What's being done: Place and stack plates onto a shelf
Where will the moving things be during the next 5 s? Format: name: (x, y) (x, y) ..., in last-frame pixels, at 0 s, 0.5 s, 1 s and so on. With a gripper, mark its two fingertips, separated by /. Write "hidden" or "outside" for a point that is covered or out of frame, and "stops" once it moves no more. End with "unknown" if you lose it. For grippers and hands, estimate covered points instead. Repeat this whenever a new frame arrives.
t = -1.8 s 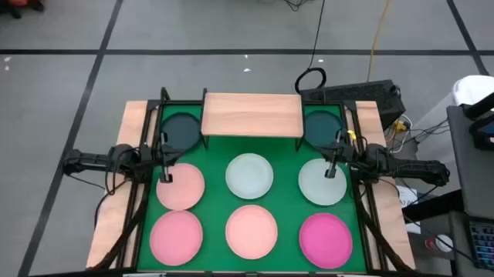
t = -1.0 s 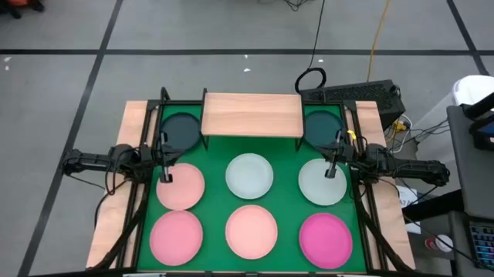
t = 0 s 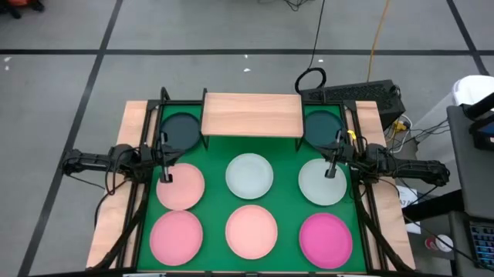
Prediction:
robot's left gripper: (186, 151)/(186, 152) (186, 151)/(186, 152) (186, 151)/(186, 152) (186, 151)/(186, 152) (186, 151)/(186, 152) (185, 150)/(185, 151) (182, 138)/(182, 139) (188, 138)/(189, 140) (187, 146)/(191, 151) (184, 145)/(187, 150) (182, 144)/(184, 146)

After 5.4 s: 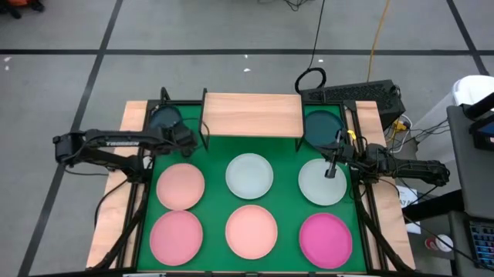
dark blue plate: (166, 123) (194, 102) (219, 88) (228, 102) (228, 106) (228, 108) stops
robot's left gripper: (177, 137)/(178, 137) (189, 109)/(189, 110) (221, 112)/(221, 113) (222, 125)/(222, 125) (220, 125)/(220, 127) (217, 127)/(217, 129) (218, 128)/(218, 131) (217, 127)/(217, 132) (217, 127)/(217, 133) (215, 126)/(215, 132) (209, 123)/(210, 130)

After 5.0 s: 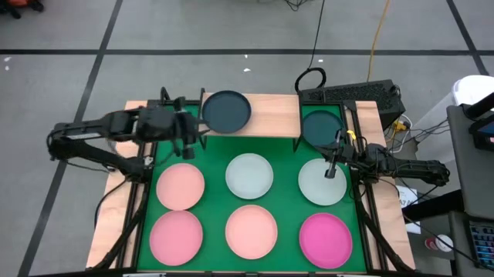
robot's left gripper: (209, 123)/(210, 130) (213, 147)/(213, 155) (213, 141)/(214, 148) (213, 141)/(215, 148) (217, 143)/(219, 150) (202, 141)/(203, 148) (186, 138)/(186, 145) stops
robot's right gripper: (312, 147)/(312, 147) (312, 147)/(312, 147) (312, 147)/(312, 147) (312, 147)/(312, 147) (321, 139)/(321, 139) (305, 141)/(305, 141) (296, 163)/(296, 163) (303, 190)/(303, 186) (307, 199)/(308, 191) (306, 202)/(307, 195) (308, 196)/(308, 196)

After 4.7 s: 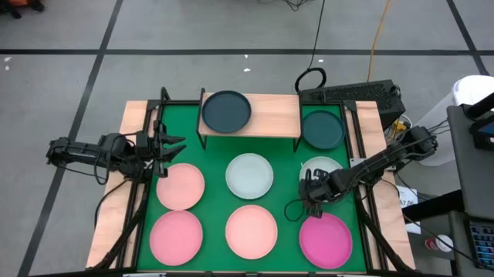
white plate: (323, 179) (314, 172) (293, 176) (264, 132) (235, 103) (225, 101) (223, 105) (225, 107) stops
robot's left gripper: (186, 139)/(187, 146) (186, 140)/(186, 147) (185, 139)/(185, 146) (181, 136)/(182, 143) (181, 135)/(182, 142) (182, 135)/(182, 142) (182, 135)/(182, 142) (182, 135)/(183, 142) (182, 135)/(183, 142) (199, 144)/(200, 151) (217, 163)/(216, 170)
robot's right gripper: (308, 200)/(309, 194) (307, 196)/(307, 196) (297, 194)/(297, 194) (266, 147)/(266, 147) (234, 123)/(234, 123) (228, 125)/(228, 125) (227, 125)/(227, 124) (226, 126)/(226, 122) (234, 132)/(233, 126) (265, 152)/(265, 146) (285, 154)/(285, 148)

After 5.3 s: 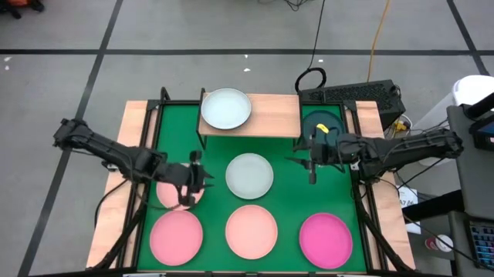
white plate: (249, 176) (249, 176) (249, 176) (249, 176) (248, 171) (245, 163) (229, 115) (225, 103) (226, 104) (227, 107) (228, 109)
robot's left gripper: (215, 179)/(214, 186) (230, 192)/(228, 198) (235, 190)/(233, 195) (236, 189)/(233, 194) (236, 191)/(236, 192) (234, 185)/(234, 185) (224, 138)/(224, 139) (218, 121)/(218, 122) (218, 125)/(218, 127) (217, 121)/(216, 126) (216, 116)/(216, 125)

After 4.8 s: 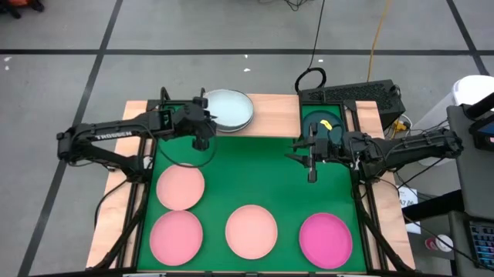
dark teal plate: (323, 129) (323, 129) (323, 129) (323, 129) (323, 129) (322, 127) (319, 127) (316, 126) (316, 121) (314, 110) (311, 99)
robot's left gripper: (216, 117)/(216, 124) (211, 113)/(212, 123) (191, 111)/(195, 123) (201, 131)/(203, 143) (201, 138)/(202, 150) stops
robot's right gripper: (285, 154)/(285, 147) (284, 155)/(285, 149) (298, 149)/(299, 144) (309, 154)/(311, 149) (315, 150)/(317, 146) (314, 148)/(316, 144) (314, 151)/(316, 147) (312, 147)/(314, 143) (313, 145)/(313, 145) (313, 140)/(313, 140) (304, 113)/(304, 113)

